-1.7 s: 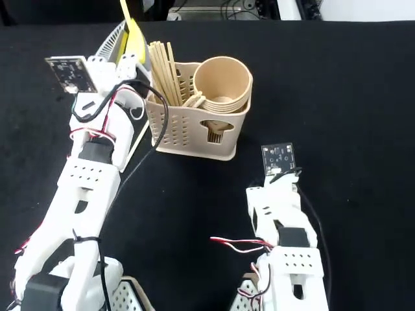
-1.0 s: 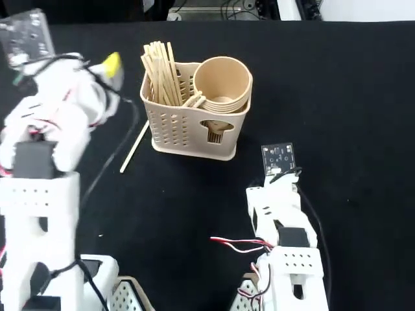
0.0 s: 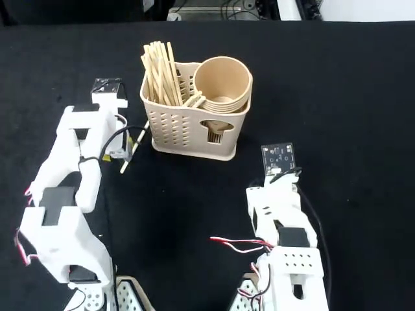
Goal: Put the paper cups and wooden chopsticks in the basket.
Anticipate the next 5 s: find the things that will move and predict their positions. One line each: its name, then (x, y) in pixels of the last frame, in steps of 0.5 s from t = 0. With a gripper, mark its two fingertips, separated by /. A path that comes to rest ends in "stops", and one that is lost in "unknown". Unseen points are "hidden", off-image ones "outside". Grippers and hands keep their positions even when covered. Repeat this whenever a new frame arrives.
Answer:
wooden chopstick: (144, 130) (142, 129) (141, 127) (130, 139) (114, 160) (104, 172) (104, 170) (105, 168) (105, 167) (105, 167) (101, 163)
left gripper: (106, 159)/(130, 150) (111, 161)/(136, 152) (117, 162)/(142, 155) (109, 174)/(134, 168) (91, 194)/(118, 189) (87, 183)/(116, 181) (101, 145)/(129, 145) (103, 137)/(123, 137) (103, 132)/(117, 133) (105, 128)/(120, 129) (101, 123)/(110, 123)

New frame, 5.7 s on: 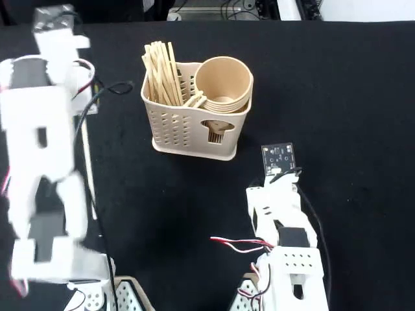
wooden chopstick: (88, 150) (111, 119) (135, 89) (153, 79) (160, 97) stops
left gripper: (79, 99)/(88, 99) (99, 77)/(107, 76) (119, 54)/(127, 53) (126, 60)/(142, 59) (99, 112)/(125, 111) (76, 172)/(89, 169) (83, 193)/(92, 191) (87, 195)/(94, 195) (98, 200)/(105, 201) stops
right gripper: (268, 183)/(276, 182) (268, 183)/(276, 182) (268, 183)/(276, 182) (268, 183)/(276, 182) (268, 183)/(276, 182) (268, 184)/(275, 183) (267, 187)/(274, 186) (263, 193)/(270, 191) (261, 196)/(268, 194) stops

